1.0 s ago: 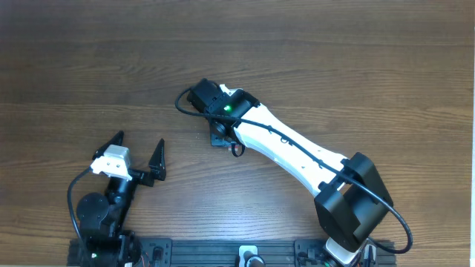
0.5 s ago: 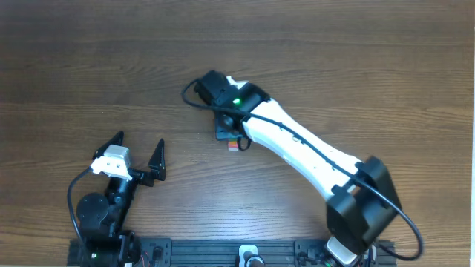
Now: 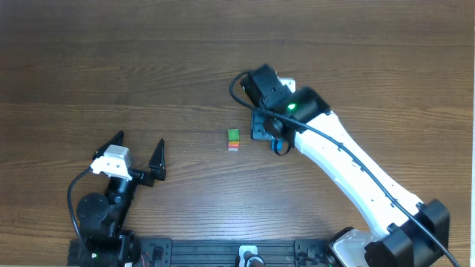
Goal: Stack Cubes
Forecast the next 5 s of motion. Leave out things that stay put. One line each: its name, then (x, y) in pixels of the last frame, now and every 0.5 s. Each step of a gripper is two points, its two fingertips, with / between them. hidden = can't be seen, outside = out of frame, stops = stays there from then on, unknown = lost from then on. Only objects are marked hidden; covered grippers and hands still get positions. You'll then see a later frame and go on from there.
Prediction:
robot's right gripper: (260, 129)/(285, 130) (267, 146)/(287, 147) (270, 141)/(288, 142) (270, 142)/(282, 142) (273, 142)/(277, 142) (276, 139)/(280, 139) (247, 118)/(252, 117) (233, 130)/(238, 129) stops

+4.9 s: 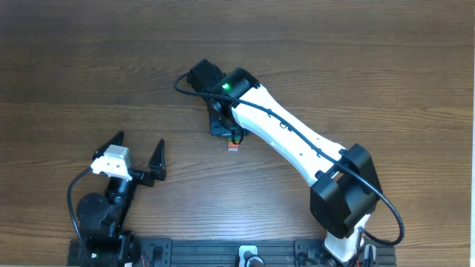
robot's right gripper: (231, 128)/(236, 128) (231, 129)/(236, 128) (231, 129)/(236, 128) (218, 129)/(247, 127) (249, 80)/(286, 83) (340, 92)/(382, 101) (352, 125)/(397, 133) (347, 129)/(392, 133) (328, 132)/(370, 131) (323, 138)/(363, 137) (323, 138)/(362, 137)

